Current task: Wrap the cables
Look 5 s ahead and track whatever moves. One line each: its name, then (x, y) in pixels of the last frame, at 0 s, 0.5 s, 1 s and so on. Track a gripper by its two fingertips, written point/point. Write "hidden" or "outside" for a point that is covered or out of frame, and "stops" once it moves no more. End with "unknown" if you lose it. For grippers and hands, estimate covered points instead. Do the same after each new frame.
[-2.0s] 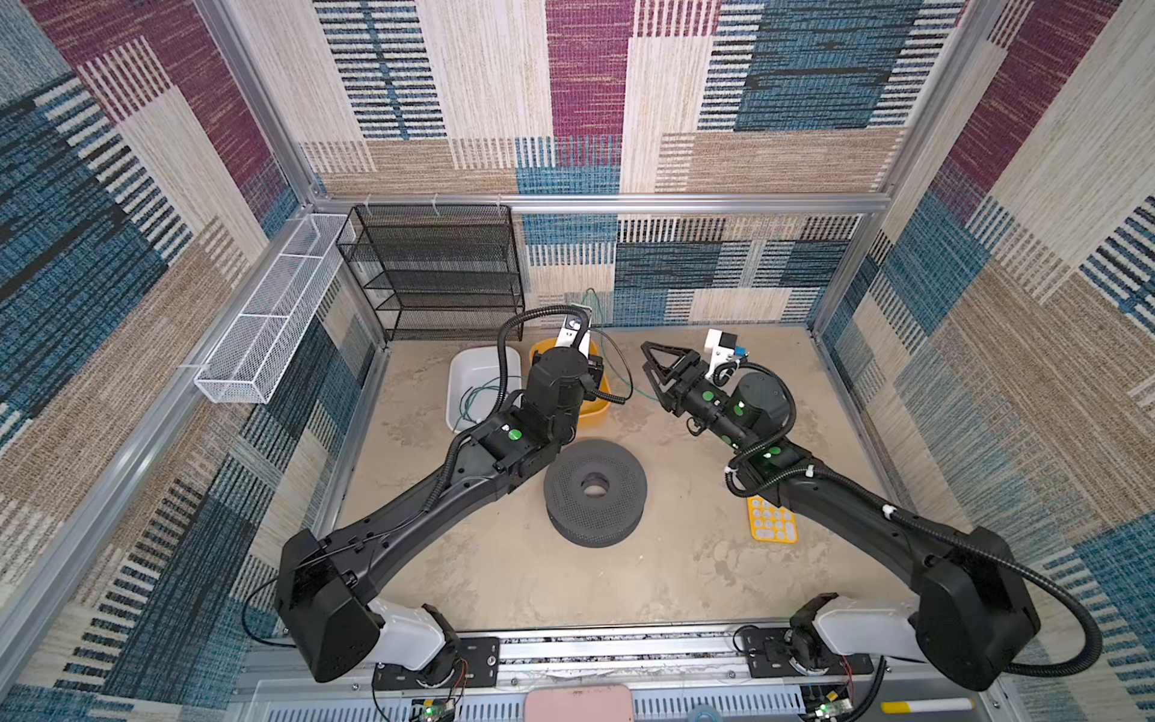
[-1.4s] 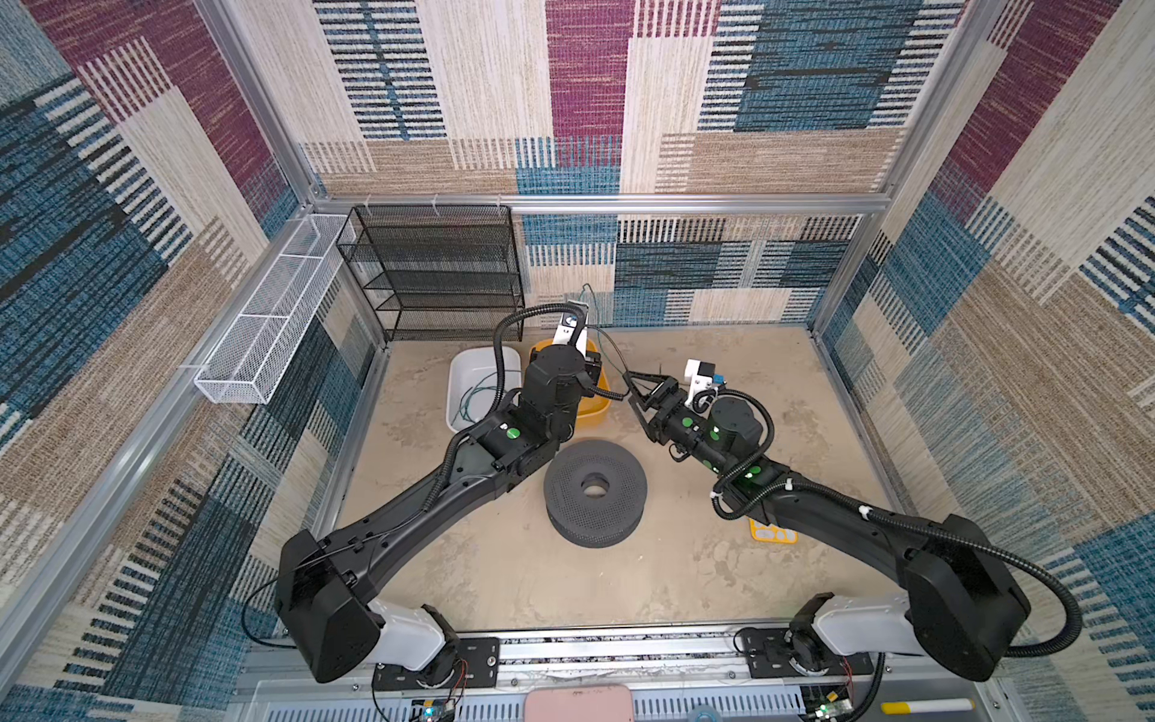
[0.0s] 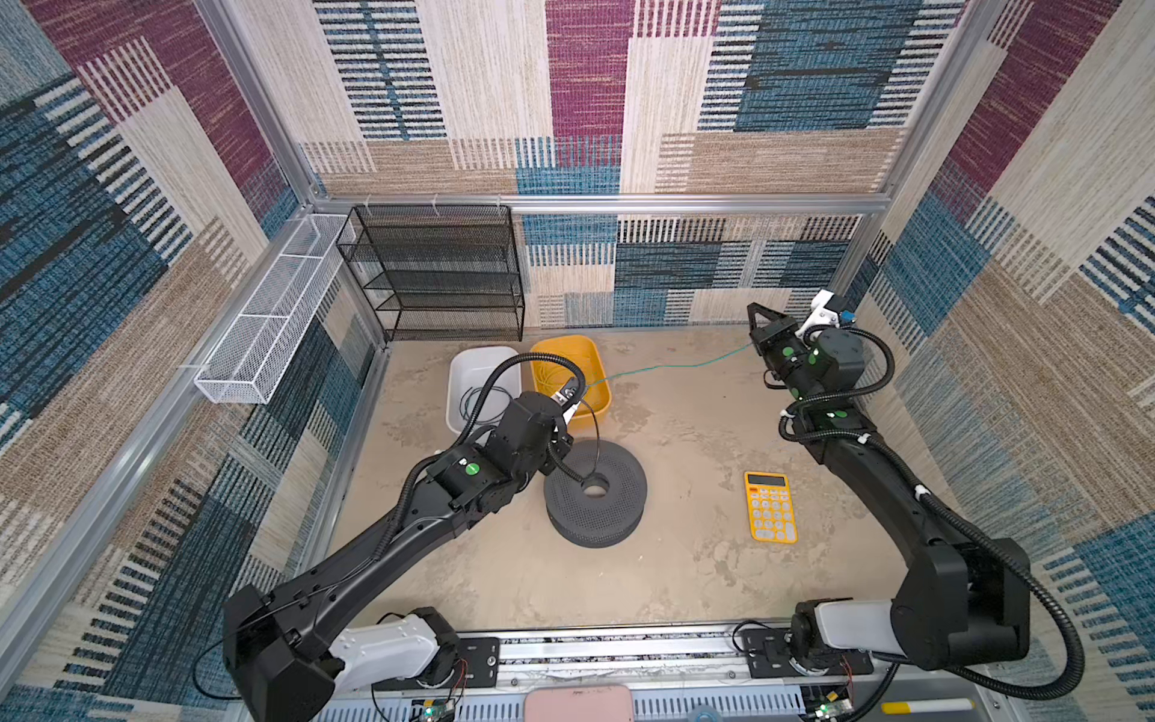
thin green cable: (612, 375) (613, 413) (614, 424) (589, 378) (578, 392) (577, 447) (561, 476) (546, 485) (544, 472) (549, 462) (555, 457)
robot's left gripper: (549, 419)/(550, 420) (550, 447)/(551, 448) (553, 455)/(554, 456) (518, 435)/(541, 475) (512, 403)/(552, 449) (668, 391)/(686, 425) (692, 411)/(692, 412) (667, 408)/(668, 409) (623, 410)/(624, 412) (607, 416)/(608, 417) (606, 420)/(606, 421)
robot's right gripper: (753, 305)/(753, 306) (767, 300)/(768, 301) (766, 311)/(766, 313) (731, 327)/(732, 328) (714, 334)/(716, 336) (688, 355)/(689, 356) (687, 364)/(688, 365) (669, 369)/(675, 377) (679, 356)/(687, 369) (693, 367)/(701, 382) (698, 360)/(697, 377)

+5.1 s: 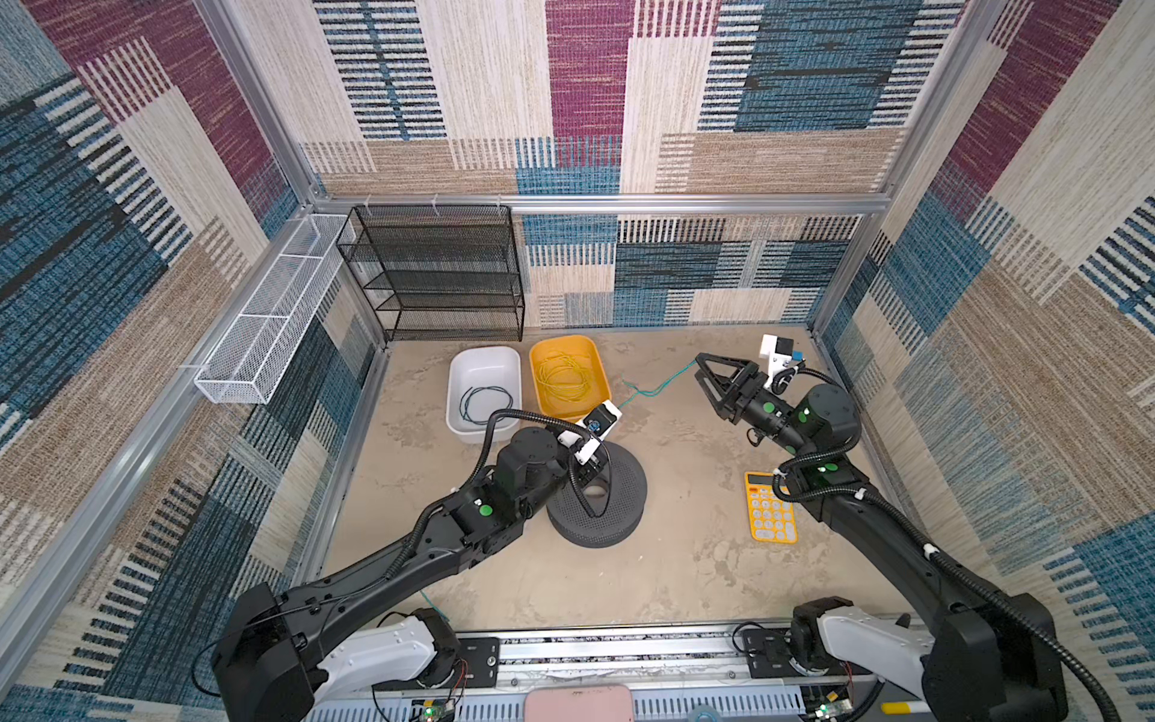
thin green cable: (556, 457) (583, 439) (600, 424) (598, 419) (581, 407) (572, 404) (567, 413) (556, 457) (543, 483) (536, 480) (534, 475)
robot's left gripper: (605, 420)/(606, 421) (602, 424)/(603, 425) (600, 432)/(601, 433) (580, 427)/(607, 453) (598, 395)/(628, 427) (677, 389)/(695, 415) (694, 399)/(697, 404) (677, 412)/(678, 414) (655, 428)/(656, 430) (652, 417)/(667, 439) (675, 437)/(683, 459)
robot's right gripper: (698, 356)/(696, 373) (695, 346)/(695, 347) (705, 345)/(705, 345) (711, 345)/(711, 345) (710, 355)/(711, 355) (711, 365)/(711, 365) (708, 374)/(709, 374) (715, 382)/(720, 383) (712, 388)/(719, 392) (709, 454)/(727, 465) (718, 465)/(738, 479)

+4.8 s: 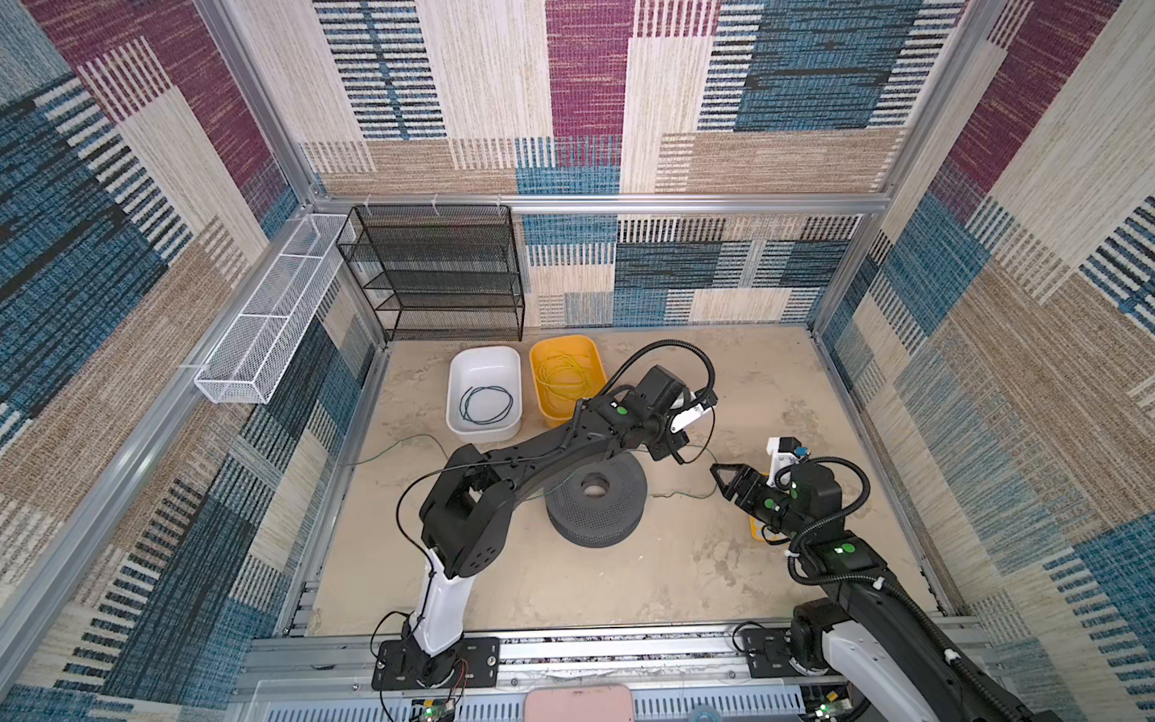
thin green cable: (534, 475) (534, 475) (534, 475) (541, 455) (547, 435) (552, 420) (547, 431) (541, 444) (532, 460) (526, 443) (520, 430)
robot's left gripper: (672, 421)/(683, 441) (673, 448)/(679, 466) (674, 434)/(682, 457) (674, 428)/(683, 453) (667, 440)/(668, 441) (655, 388)/(656, 390) (639, 391)/(640, 392) (633, 387)/(634, 388) (614, 409)/(615, 410) (580, 368)/(582, 369) (572, 372)/(573, 372)
robot's right gripper: (712, 468)/(732, 481) (720, 464)/(740, 477) (717, 468)/(737, 481) (717, 466)/(738, 480) (715, 468)/(736, 481) (707, 432)/(723, 438) (686, 412)/(697, 418) (687, 409)/(688, 409) (695, 384)/(702, 386) (668, 409)/(691, 405) (698, 382)/(695, 400)

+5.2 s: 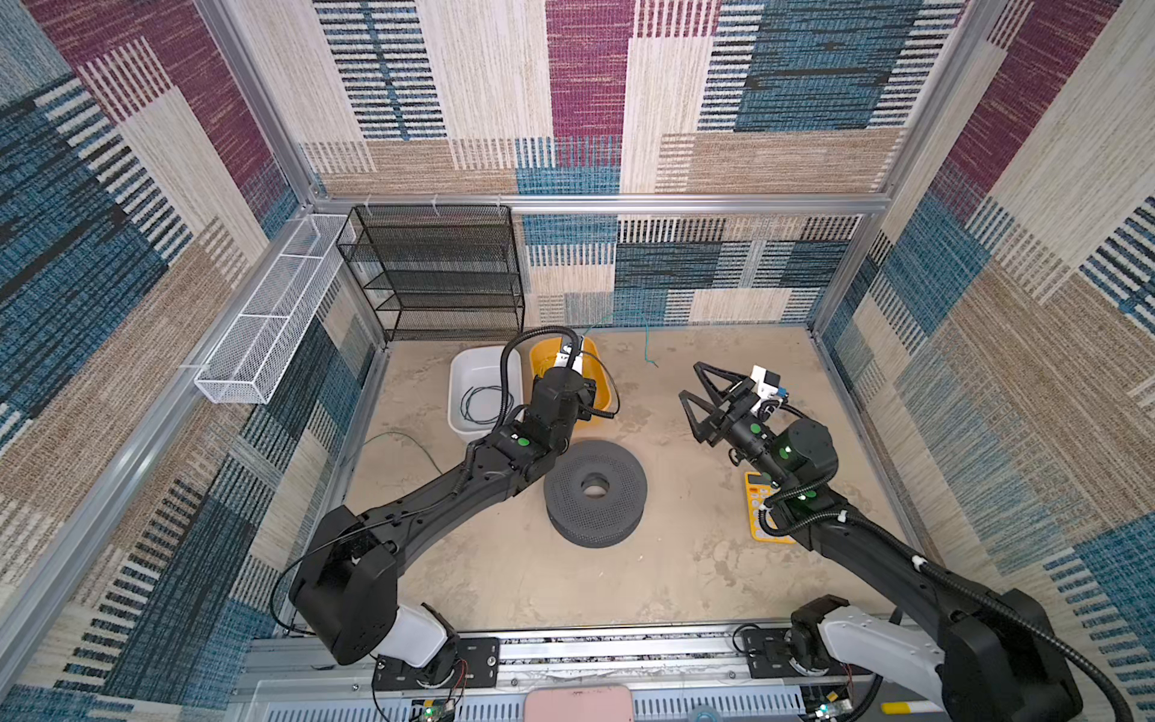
thin green cable: (516, 433) (514, 437) (514, 439) (523, 451) (548, 468) (568, 455) (563, 433) (597, 395) (605, 386) (621, 380) (706, 347)
robot's left gripper: (573, 369)/(574, 369) (575, 370)/(577, 370) (576, 376)/(577, 376) (582, 411)/(583, 412) (611, 439)/(612, 440) (621, 426)/(622, 426) (624, 369)/(625, 369) (649, 344)/(650, 344) (651, 340)/(652, 340) (643, 335)/(655, 336) (542, 339)/(594, 348)
robot's right gripper: (694, 365)/(679, 393) (672, 340)/(647, 373) (654, 344)/(653, 345) (719, 305)/(719, 306) (744, 292)/(744, 293) (760, 272)/(774, 289) (695, 398)/(707, 403) (600, 438)/(614, 428) (577, 439)/(581, 438) (578, 432)/(579, 432) (617, 410)/(618, 410)

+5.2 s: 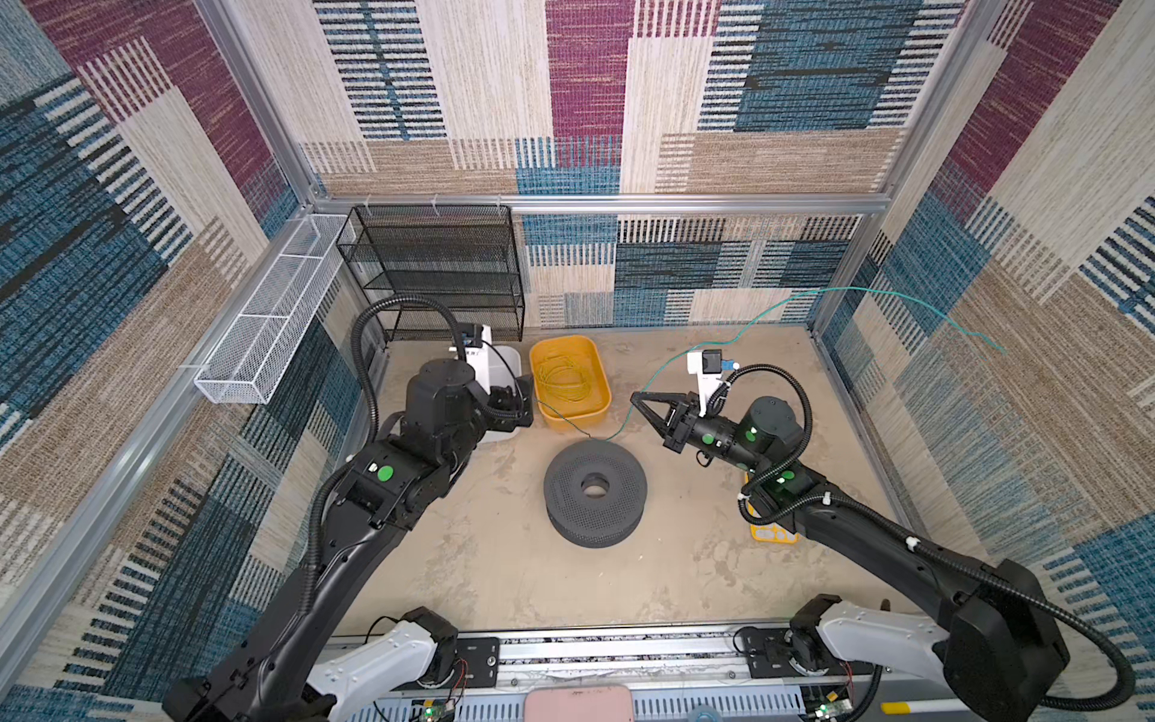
thin green cable: (740, 334) (746, 319) (744, 322) (721, 334) (668, 352) (668, 370) (684, 423) (694, 413) (698, 413) (704, 397) (701, 366)
robot's left gripper: (474, 376)/(529, 380) (460, 449)/(503, 447) (487, 428)/(506, 428) (484, 418)/(485, 417) (502, 447)/(503, 447) (540, 460)/(541, 460) (570, 445)/(571, 446) (594, 425)/(595, 425) (611, 434)/(613, 434) (612, 438)/(613, 438) (605, 433)/(620, 442)
robot's right gripper: (633, 397)/(633, 396) (638, 402)/(639, 402) (643, 407)/(643, 407) (670, 367)/(670, 367) (723, 321)/(724, 321) (723, 311)/(723, 311) (727, 332)/(735, 350) (664, 385)/(669, 401) (620, 389)/(622, 408) (617, 396)/(617, 402) (616, 400)/(616, 401)

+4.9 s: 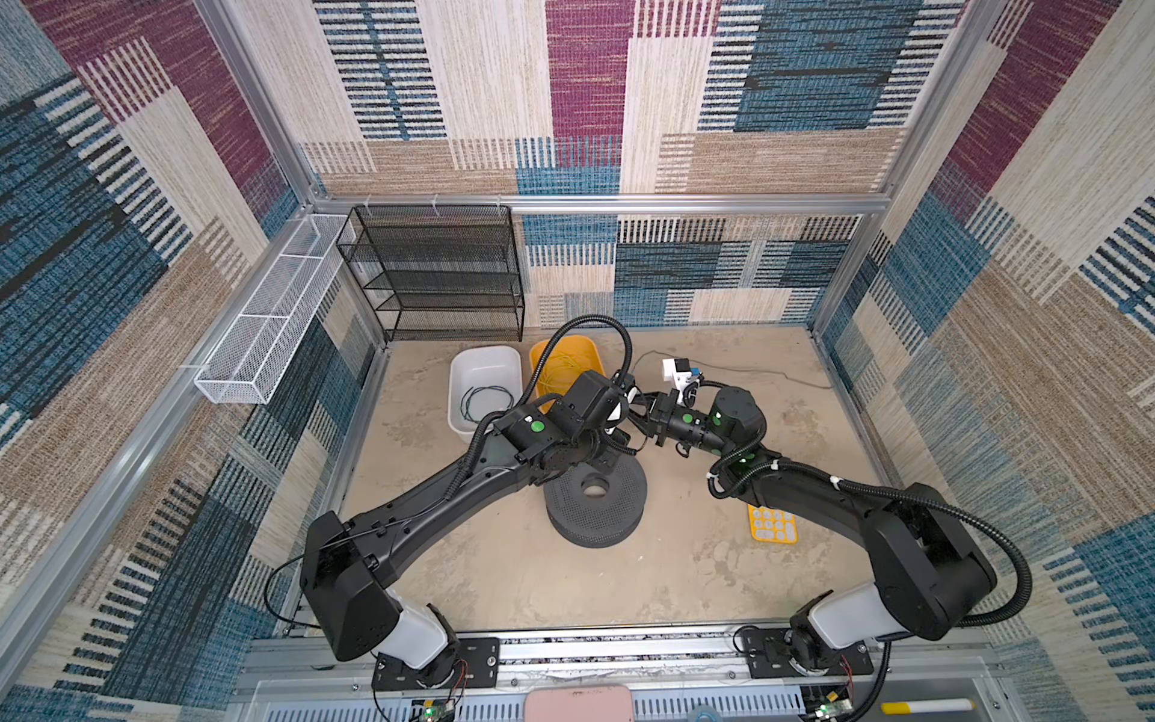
thin green cable: (706, 368) (681, 359) (681, 357) (681, 369) (681, 370) (684, 367) (689, 361) (713, 357) (724, 357) stops
dark grey spool: (596, 491) (596, 491) (596, 491) (596, 491) (600, 489) (600, 477) (590, 456) (560, 438) (566, 450) (572, 455) (568, 473)
robot's left gripper: (613, 439)/(614, 440) (517, 462)/(566, 481) (510, 508)/(544, 503) (545, 518)/(569, 510) (560, 497)/(569, 494) (566, 495)/(579, 490) (573, 465)/(574, 465) (561, 449)/(563, 449) (585, 460)/(587, 461) (584, 462)/(592, 463) (572, 445)/(604, 449)
robot's right gripper: (615, 399)/(615, 400) (640, 393)/(640, 394) (670, 403)/(670, 404) (671, 429)/(671, 429) (673, 426)/(673, 426) (674, 425)/(675, 425) (677, 418)/(677, 419) (695, 394)/(696, 394) (704, 394)/(705, 394) stops

